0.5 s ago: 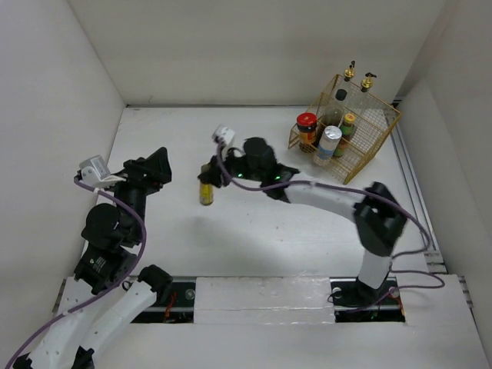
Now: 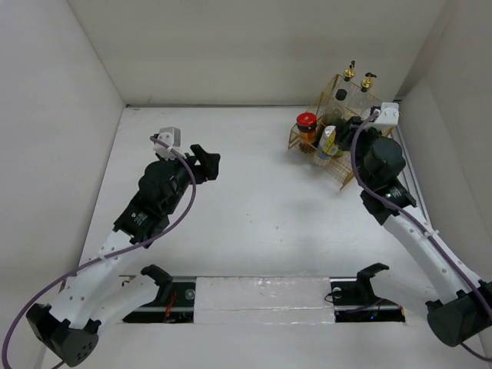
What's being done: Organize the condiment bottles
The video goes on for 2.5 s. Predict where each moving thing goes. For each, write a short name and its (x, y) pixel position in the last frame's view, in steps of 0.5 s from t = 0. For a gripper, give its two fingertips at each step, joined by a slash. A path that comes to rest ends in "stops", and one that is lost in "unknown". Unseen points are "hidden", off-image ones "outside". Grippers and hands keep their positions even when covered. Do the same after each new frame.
small yellow bottle: (331, 139) (350, 149) (343, 155) (340, 159) stops
robot's left gripper: (196, 156)/(218, 154) (203, 158)/(225, 157) (203, 158)/(225, 158) (204, 158)/(225, 158) (202, 158)/(227, 158) (193, 155)/(223, 155)
robot's right gripper: (338, 117)/(348, 117) (356, 128)/(365, 130) (349, 135)/(358, 137) (345, 142)/(353, 144) (342, 136)/(361, 142) (328, 131)/(356, 131)

